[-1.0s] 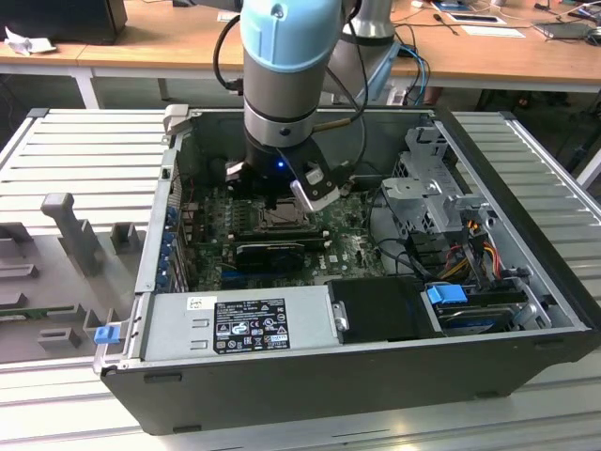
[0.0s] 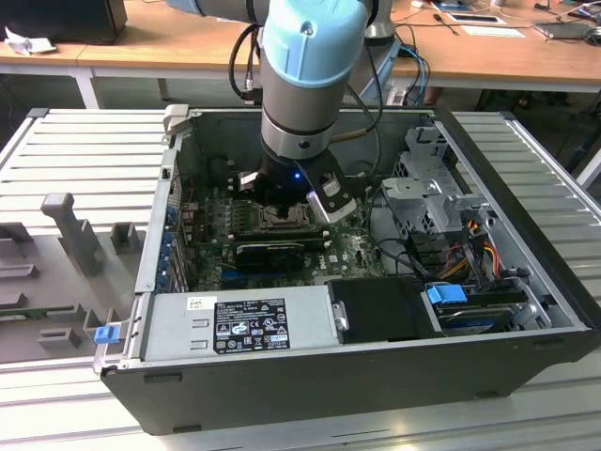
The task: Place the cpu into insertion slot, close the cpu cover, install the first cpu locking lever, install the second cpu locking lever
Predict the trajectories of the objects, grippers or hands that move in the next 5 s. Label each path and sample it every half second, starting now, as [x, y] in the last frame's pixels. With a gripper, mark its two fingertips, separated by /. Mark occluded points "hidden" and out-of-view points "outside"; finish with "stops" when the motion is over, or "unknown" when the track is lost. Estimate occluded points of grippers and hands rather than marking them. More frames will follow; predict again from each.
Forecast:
gripper: [282, 214]/[282, 214] [277, 216]/[277, 216] [271, 220]/[271, 220] [267, 225]/[267, 225] [262, 228]/[262, 228] stops

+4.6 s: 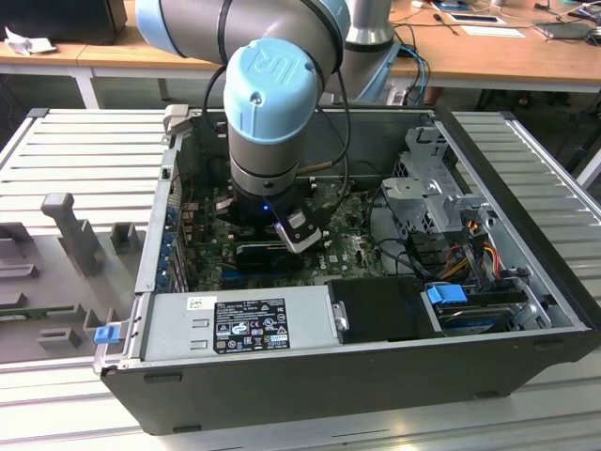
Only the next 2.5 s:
gripper: [260, 232]/[259, 232] [258, 231]/[258, 231] [258, 228]/[258, 228] [258, 223]/[258, 223] [258, 219]/[258, 219] [258, 218]/[258, 218]

